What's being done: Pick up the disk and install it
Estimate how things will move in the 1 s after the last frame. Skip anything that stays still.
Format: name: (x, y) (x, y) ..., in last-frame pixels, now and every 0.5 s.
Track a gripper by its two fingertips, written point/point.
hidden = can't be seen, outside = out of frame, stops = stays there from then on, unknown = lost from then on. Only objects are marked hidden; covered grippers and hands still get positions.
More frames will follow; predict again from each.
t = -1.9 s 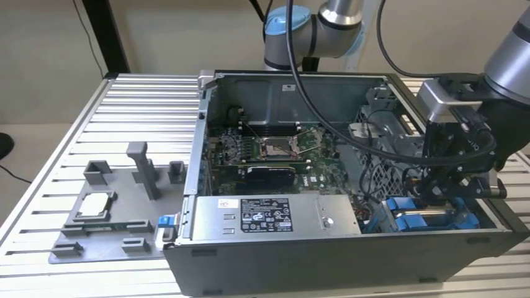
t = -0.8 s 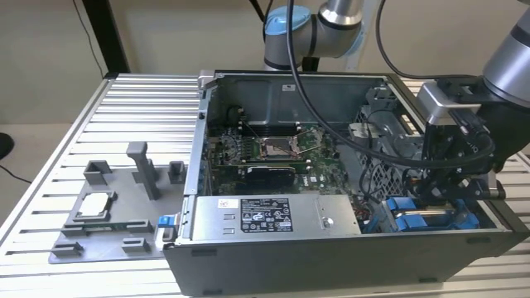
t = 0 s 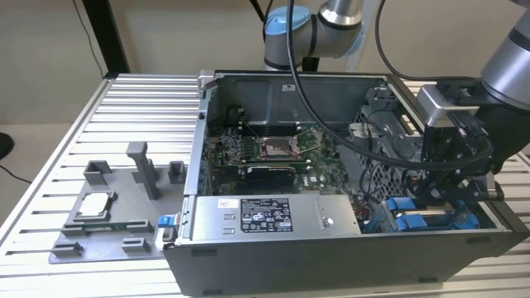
gripper: (423, 195)/(423, 195) (423, 195)/(423, 195) (414, 168)/(442, 216)

